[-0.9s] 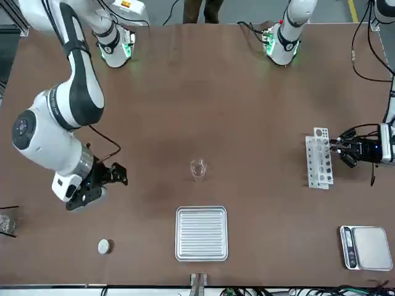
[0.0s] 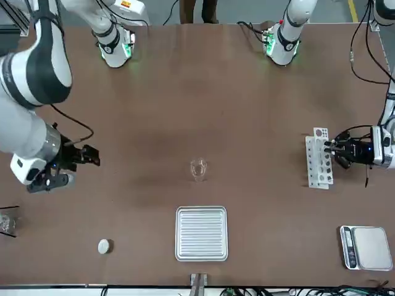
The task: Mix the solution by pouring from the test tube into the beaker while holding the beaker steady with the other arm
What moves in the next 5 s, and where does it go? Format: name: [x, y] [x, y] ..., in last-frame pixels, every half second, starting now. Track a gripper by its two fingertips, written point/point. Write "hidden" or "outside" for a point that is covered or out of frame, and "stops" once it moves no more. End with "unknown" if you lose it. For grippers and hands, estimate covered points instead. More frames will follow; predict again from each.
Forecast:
left gripper: [99, 165]/[75, 171] [94, 161]/[70, 166] [79, 154]/[54, 157] [74, 146]/[48, 147] [65, 133]/[39, 134] [58, 128]/[32, 128] [51, 122]/[24, 121] [48, 120]/[20, 119] stops
right gripper: [325, 143]/[325, 150] [323, 144]/[323, 152] [323, 146]/[323, 152] [322, 146]/[322, 153] [322, 146]/[322, 154] [321, 146]/[321, 154] [321, 146]/[321, 154] [322, 144]/[322, 158] [325, 141]/[326, 163] [339, 132]/[341, 157] [356, 120]/[358, 148]

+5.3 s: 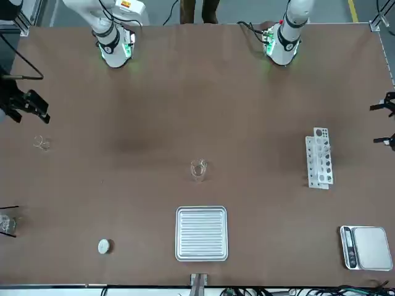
right gripper: [370, 109]/[373, 141] [365, 99]/[373, 134] [349, 96]/[368, 128] [352, 96]/[377, 123] [351, 104]/[380, 117] [348, 109]/[379, 114] [351, 111]/[384, 114] [349, 115]/[381, 117] [343, 119]/[374, 121] [340, 117]/[371, 119] [338, 116]/[370, 118]

